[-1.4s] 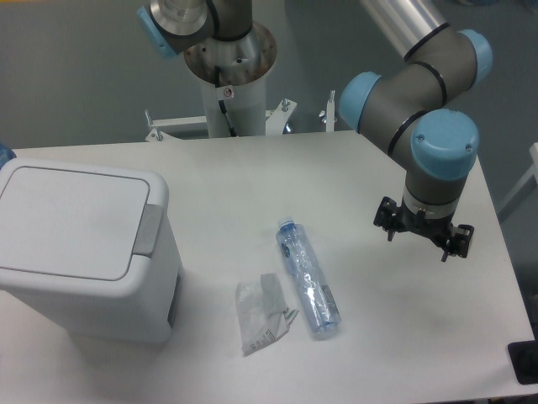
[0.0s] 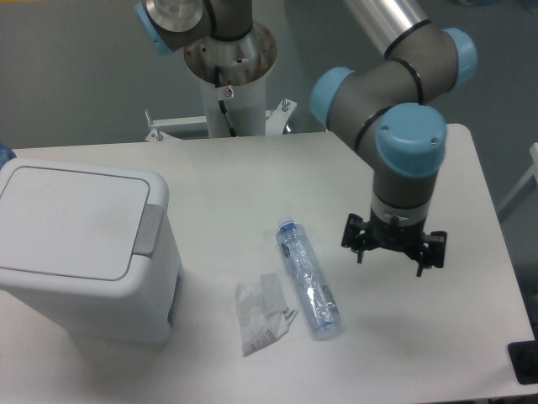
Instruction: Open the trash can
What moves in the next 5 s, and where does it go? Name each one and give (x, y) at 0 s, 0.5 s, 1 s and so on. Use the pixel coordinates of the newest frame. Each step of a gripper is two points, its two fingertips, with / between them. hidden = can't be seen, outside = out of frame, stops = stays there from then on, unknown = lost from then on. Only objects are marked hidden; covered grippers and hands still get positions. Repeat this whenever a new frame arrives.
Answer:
white trash can lid: (71, 222) (71, 222) (71, 222) (71, 222) (71, 222) (71, 222) (71, 222) (71, 222) (67, 218) (38, 207) (5, 195)
gripper: (420, 270)/(365, 258) (380, 274)/(324, 265) (347, 274)/(288, 266) (306, 276)/(245, 269) (263, 265)/(199, 257) (225, 241)/(160, 233) (216, 243)/(153, 234) stops

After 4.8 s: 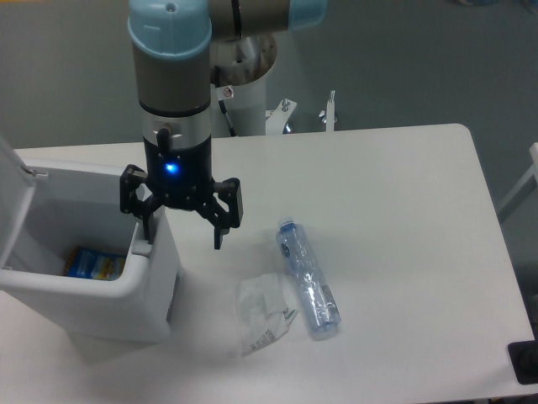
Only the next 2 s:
gripper: (216, 244)/(153, 235) (217, 246)/(155, 237) (244, 240)/(179, 234) (310, 246)/(246, 243) (389, 259)/(332, 251)

